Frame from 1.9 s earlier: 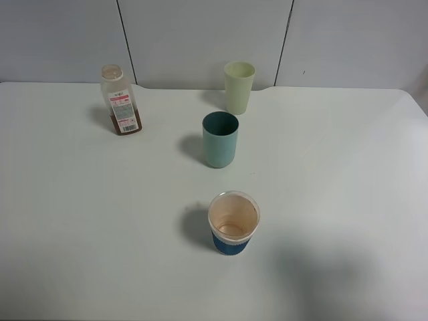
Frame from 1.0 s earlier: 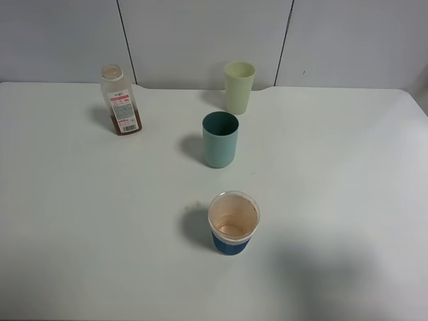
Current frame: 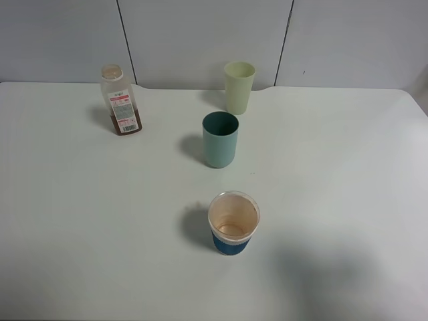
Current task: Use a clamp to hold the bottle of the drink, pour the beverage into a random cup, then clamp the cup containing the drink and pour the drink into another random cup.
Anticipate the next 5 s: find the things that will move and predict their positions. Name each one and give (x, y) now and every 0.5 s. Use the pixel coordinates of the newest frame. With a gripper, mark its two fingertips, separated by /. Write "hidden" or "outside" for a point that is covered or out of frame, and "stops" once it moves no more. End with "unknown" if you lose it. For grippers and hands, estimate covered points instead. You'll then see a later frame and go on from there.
black robot gripper: outside outside outside outside outside outside outside (98, 148)/(88, 136) (108, 135)/(94, 122) (97, 132)/(65, 113) (108, 129)/(82, 105)

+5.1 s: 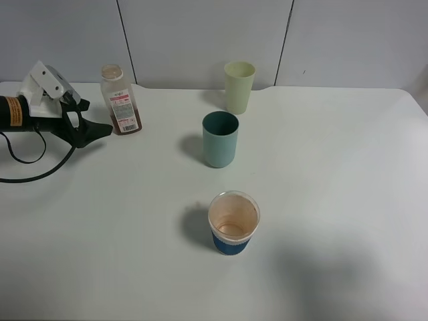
clear plastic drink bottle: (121, 102) (121, 102) (129, 100) (134, 104) (135, 100) (139, 82) (143, 65) (147, 48) (160, 42) (175, 37) (191, 34)
black robot gripper: (112, 128)/(89, 103) (131, 126)/(108, 100) (155, 121)/(131, 97) (151, 116)/(139, 104) (151, 112)/(140, 99) (161, 101)/(148, 86) (170, 89)/(155, 72) (179, 78)/(163, 59) (179, 74)/(166, 54) (180, 62)/(172, 50) (183, 28)/(188, 47)

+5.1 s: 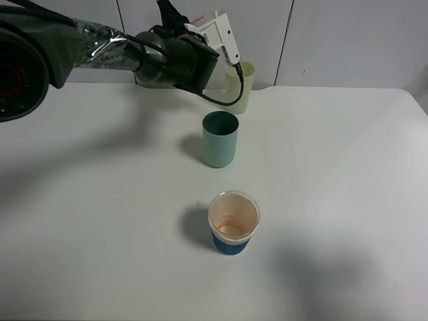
clear plastic drink bottle: (194, 33) (199, 37) (197, 33) (199, 33) (200, 32) (201, 30) (201, 27) (200, 25) (197, 22) (197, 19) (199, 17)
black robot gripper: (184, 22)/(191, 47) (191, 24)/(197, 51) (189, 19)/(194, 47) (192, 18)/(196, 47) (194, 17)/(196, 46) (196, 14)/(197, 44) (198, 12)/(196, 41) (197, 10)/(195, 39) (196, 7)/(193, 37) (196, 5)/(191, 34) (199, 3)/(193, 31)

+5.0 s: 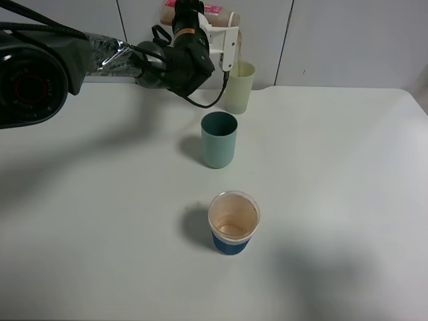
clear plastic drink bottle: (199, 17) (196, 16) (193, 14) (194, 15) (198, 12) (206, 8) (201, 10) hidden hidden (176, 29) (141, 61)
black robot gripper: (199, 3)/(193, 31) (196, 2)/(191, 30) (194, 1)/(187, 29) (195, 1)/(187, 29) (201, 0)/(190, 25) (210, 0)/(196, 20) (201, 0)/(193, 24) (215, 37)/(204, 10) (210, 35)/(192, 14) (195, 45)/(175, 28) (159, 83)/(149, 64)

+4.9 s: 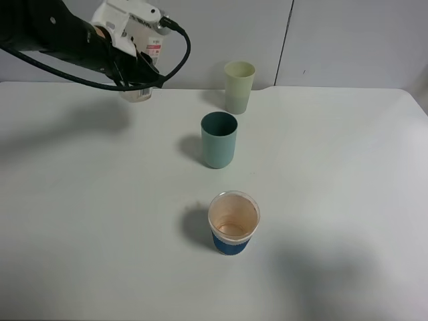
clear plastic drink bottle: (144, 57) (134, 74) (124, 90) (126, 92) (125, 110) (127, 122) stops
black robot gripper: (160, 78)/(150, 58) (154, 102)/(148, 84) (143, 119)/(140, 101) (147, 105)/(124, 94) (145, 121)/(123, 109) (147, 133)/(124, 121) (148, 133)/(124, 121) (152, 135)/(122, 119) (152, 137)/(112, 116) (127, 134)/(88, 113) (67, 93)/(36, 86)

